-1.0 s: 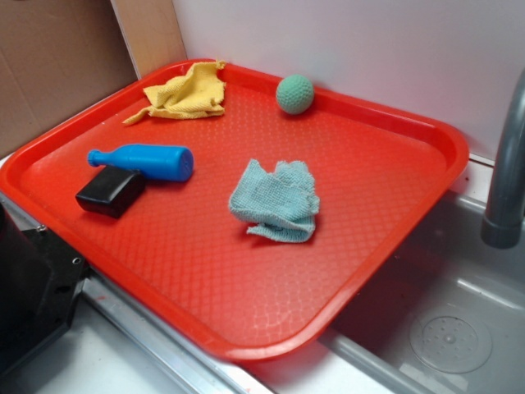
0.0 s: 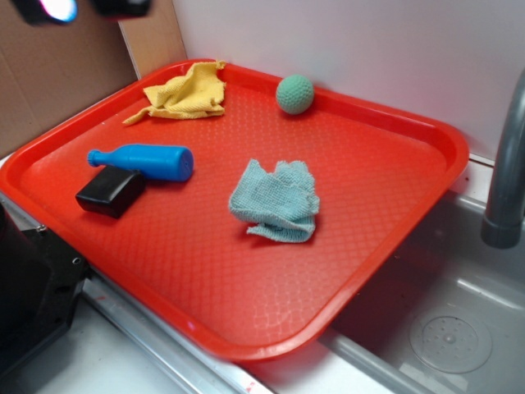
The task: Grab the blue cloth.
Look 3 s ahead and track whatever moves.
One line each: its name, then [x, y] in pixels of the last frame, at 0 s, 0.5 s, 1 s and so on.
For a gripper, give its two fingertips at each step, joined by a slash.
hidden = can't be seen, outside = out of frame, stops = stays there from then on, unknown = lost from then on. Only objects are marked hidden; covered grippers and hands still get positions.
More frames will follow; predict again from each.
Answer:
light blue cloth: [275, 201] [275, 201] [276, 202] [280, 205] [234, 159] [176, 102] [118, 44]
robot's right gripper: [76, 29]/[137, 21] [212, 106]/[280, 106] [258, 169]/[323, 181] [283, 190]/[330, 201] [287, 188]/[308, 192] [242, 119]/[259, 122] [163, 40]/[178, 41]

